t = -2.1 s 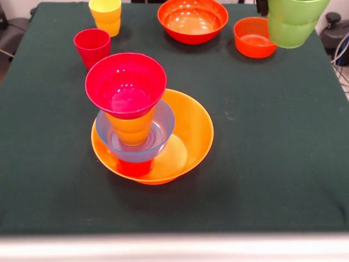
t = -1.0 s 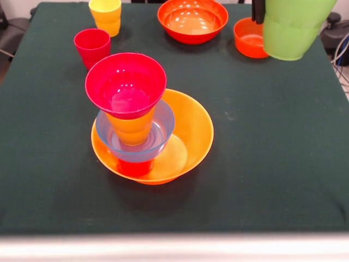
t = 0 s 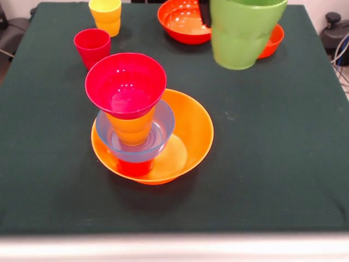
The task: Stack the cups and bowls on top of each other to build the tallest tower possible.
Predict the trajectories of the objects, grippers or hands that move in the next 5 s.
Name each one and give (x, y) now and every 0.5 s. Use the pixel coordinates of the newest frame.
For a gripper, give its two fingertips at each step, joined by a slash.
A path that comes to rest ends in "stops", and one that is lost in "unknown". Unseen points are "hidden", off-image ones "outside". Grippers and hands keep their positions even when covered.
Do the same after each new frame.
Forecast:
green cup: (245, 26) (218, 47) (213, 33) (209, 25) (201, 32) (178, 37) (173, 40) (177, 45) (171, 45) (163, 45) (158, 44)
gripper: (220, 26)/(220, 26) (197, 50)/(197, 50) (190, 41)/(190, 41) (192, 21)/(192, 21) (180, 33)/(180, 33) (154, 39)/(154, 39) (154, 39)/(154, 39) (158, 47)/(158, 47) (153, 48)/(153, 48) (147, 48)/(147, 48) (141, 47)/(141, 47)

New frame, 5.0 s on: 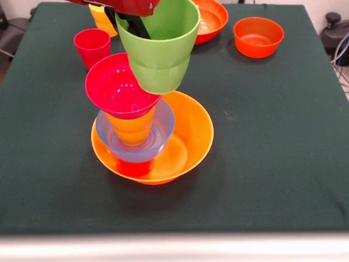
green cup: (158, 44) (169, 43) (162, 44) (144, 43) (141, 42) (145, 47) (138, 52) (129, 53) (129, 52) (122, 52) (123, 53)
gripper: (141, 47)/(141, 47) (151, 47)/(151, 47) (147, 47)/(147, 47) (127, 47)/(127, 47) (127, 44)/(127, 44) (131, 52)/(131, 52) (124, 57)/(124, 57) (116, 57)/(116, 57) (116, 57)/(116, 57) (110, 57)/(110, 57) (108, 54)/(108, 54)

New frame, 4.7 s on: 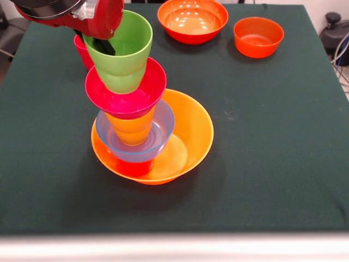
green cup: (118, 52) (126, 53) (137, 58) (136, 61) (124, 62) (124, 60) (120, 60) (122, 64) (126, 64) (127, 70) (127, 78)
gripper: (106, 56)/(106, 56) (111, 55)/(111, 55) (123, 62)/(123, 62) (123, 66)/(123, 66) (112, 66)/(112, 66) (112, 65)/(112, 65) (108, 64)/(108, 64) (110, 69)/(110, 69) (111, 69)/(111, 69) (119, 68)/(118, 68) (135, 71)/(108, 65)

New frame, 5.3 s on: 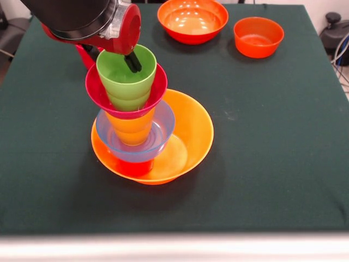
gripper: (135, 71)/(108, 65) (133, 69)/(107, 63) (135, 50)/(106, 44) (150, 27)/(118, 21) (189, 20)/(155, 13) (240, 15)/(204, 10) (271, 5)/(235, 5) (279, 25)/(246, 23) (254, 43)/(225, 35) (233, 46)/(207, 36) (226, 50)/(201, 38)

